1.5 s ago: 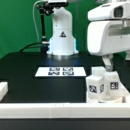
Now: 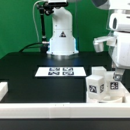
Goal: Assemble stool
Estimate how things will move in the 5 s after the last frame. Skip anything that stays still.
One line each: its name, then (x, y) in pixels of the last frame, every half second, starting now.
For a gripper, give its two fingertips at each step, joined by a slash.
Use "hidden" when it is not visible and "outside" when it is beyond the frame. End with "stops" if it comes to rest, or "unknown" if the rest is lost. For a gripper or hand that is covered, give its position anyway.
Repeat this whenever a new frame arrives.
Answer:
white stool leg: (114, 85) (114, 85) (115, 85) (115, 85) (116, 85) (117, 85) (117, 85) (118, 85) (119, 86) stops
white stool leg: (96, 88) (96, 87) (95, 87) (94, 86) (93, 85) (93, 84) (93, 84) (93, 84) (93, 84) (94, 84) (95, 84)
white stool leg: (99, 79) (100, 79) (100, 79) (101, 79) (103, 79) (105, 79) stops
gripper: (118, 80)/(115, 75) (116, 79)/(115, 76) (114, 79)/(119, 76) (112, 77)/(122, 77) (111, 77)/(124, 78) (112, 76)/(125, 78) (112, 76)/(124, 79) (114, 76)/(122, 79) (117, 76)/(121, 79) (120, 76)/(120, 80) (122, 76)/(118, 80)

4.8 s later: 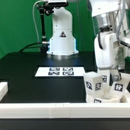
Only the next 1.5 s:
white stool leg: (120, 86) (119, 86) (117, 86) (117, 86)
white stool leg: (94, 84) (93, 84) (91, 84) (91, 84)
gripper: (121, 76)/(118, 80) (123, 76)/(118, 80) (124, 75)/(117, 80) (129, 60)/(122, 65)

